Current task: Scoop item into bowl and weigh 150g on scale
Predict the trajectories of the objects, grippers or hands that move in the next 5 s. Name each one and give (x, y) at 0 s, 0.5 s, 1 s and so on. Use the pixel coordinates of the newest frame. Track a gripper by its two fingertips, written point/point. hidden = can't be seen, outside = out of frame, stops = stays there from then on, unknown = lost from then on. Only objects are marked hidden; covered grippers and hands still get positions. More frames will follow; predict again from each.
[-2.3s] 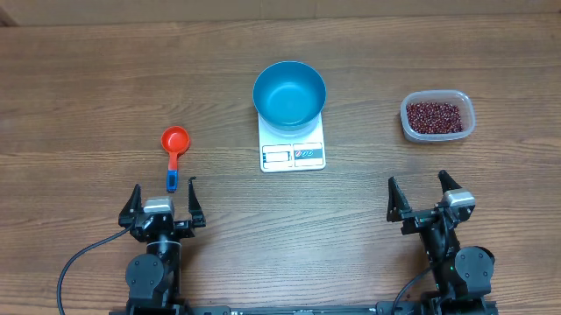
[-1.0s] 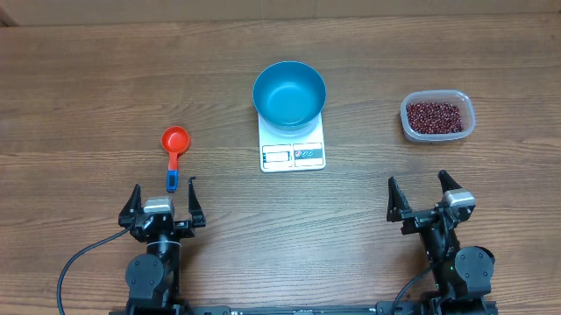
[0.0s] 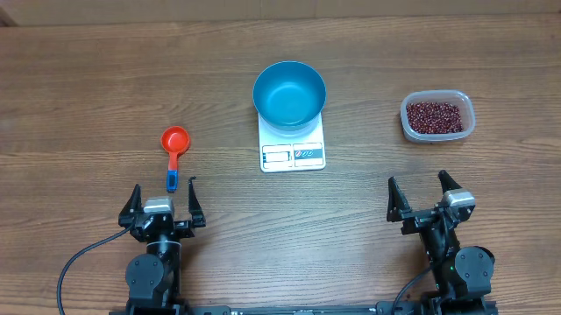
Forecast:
robot's left gripper: (140, 186)/(189, 182) (141, 186)/(189, 182) (141, 186)/(189, 182) (141, 186)/(190, 183) (143, 186)/(191, 182) (144, 185)/(193, 182) (142, 172)/(191, 168) (162, 146)/(210, 147) (169, 142)/(213, 142) (149, 142)/(193, 135) (150, 148)/(192, 139)

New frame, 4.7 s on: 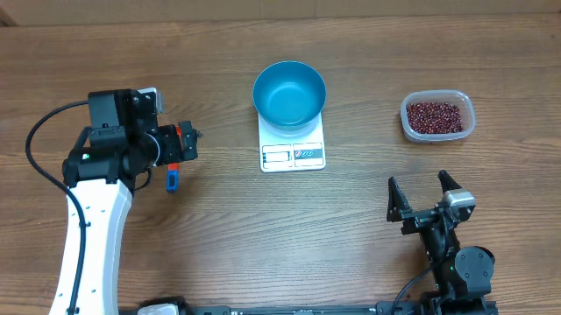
robot's left gripper: (152, 144)/(195, 136) (147, 149)/(188, 139) (142, 153)/(183, 141) (142, 156)/(183, 143) (142, 156)/(183, 143) (136, 148)/(179, 135) (140, 150)/(178, 139) (146, 140)/(170, 135) (156, 143)/(170, 141) (158, 140)/(167, 139) (163, 138)/(163, 138)

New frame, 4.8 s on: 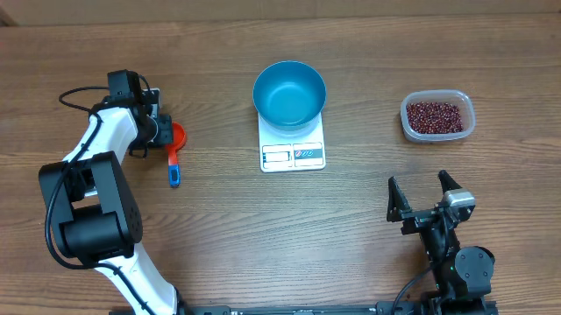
orange scoop with blue handle end: (173, 151) (185, 133) (198, 116) (205, 111) (209, 113) (211, 116) (211, 116) (211, 116) (208, 106) (209, 101) (224, 112)
robot's left gripper: (163, 138)/(163, 138) (160, 129)/(160, 129) (180, 109)/(180, 109) (195, 107)/(195, 107) (193, 109)/(194, 108) (191, 110)/(192, 110) (191, 110)/(192, 110) (191, 110)/(191, 110) (189, 106)/(189, 106) (192, 94)/(193, 94) (202, 114)/(202, 113)

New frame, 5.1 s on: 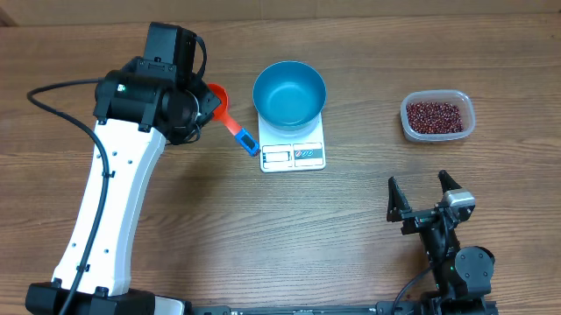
orange scoop with blue handle end: (224, 114) (227, 118) (227, 118) (228, 118) (229, 117) (233, 116) (237, 114) (247, 115) (271, 122) (289, 132) (290, 130)
robot's left gripper: (202, 115)/(202, 114) (205, 121)/(205, 120) (204, 123)/(204, 123) (205, 123)/(205, 123) (205, 123)/(205, 123) (210, 124)/(210, 124) (214, 122)/(214, 122) (223, 124)/(223, 124) (253, 134)/(253, 134) (268, 141)/(268, 141) (269, 139)/(270, 139)
robot's right gripper: (392, 180)/(439, 173) (392, 180)/(439, 173) (392, 180)/(439, 173) (392, 180)/(439, 173) (392, 180)/(439, 173) (392, 180)/(439, 172) (378, 187)/(419, 174) (375, 180)/(415, 161) (358, 164)/(387, 138) (346, 144)/(363, 140) (332, 140)/(347, 140)

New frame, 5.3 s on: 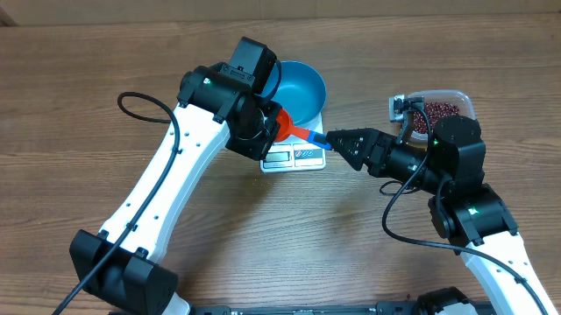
orange scoop with blue handle end: (291, 129) (294, 129) (302, 130) (305, 131) (306, 132) (306, 132) (339, 137) (383, 144) (400, 149) (410, 152) (420, 156)
robot's left gripper: (272, 140)/(272, 140) (275, 138)/(275, 138) (285, 142)/(285, 142) (285, 142)/(285, 142) (284, 142)/(284, 141) (275, 157)/(289, 124) (250, 131)/(278, 106) (271, 105)/(298, 104) (292, 128)/(292, 128) (301, 157)/(302, 157) (300, 157)/(300, 157)
robot's right gripper: (329, 137)/(344, 139) (331, 132)/(345, 136) (305, 138)/(319, 141) (306, 136)/(314, 137) (310, 137)/(311, 137) (311, 137)/(311, 137) (343, 145)/(343, 145) (387, 154)/(387, 154) (420, 164)/(420, 164) stops

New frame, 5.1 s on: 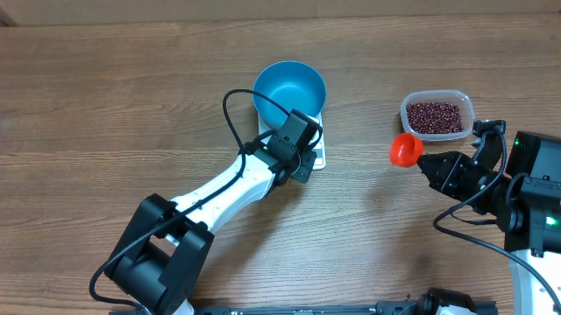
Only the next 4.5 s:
robot's left gripper: (298, 156)/(298, 156) (296, 153)/(296, 153) (296, 151)/(296, 152) (296, 152)/(296, 152) (298, 153)/(298, 153) (298, 154)/(298, 154) (295, 155)/(295, 155) (296, 152)/(296, 152) (296, 159)/(296, 159) (302, 143)/(302, 143)

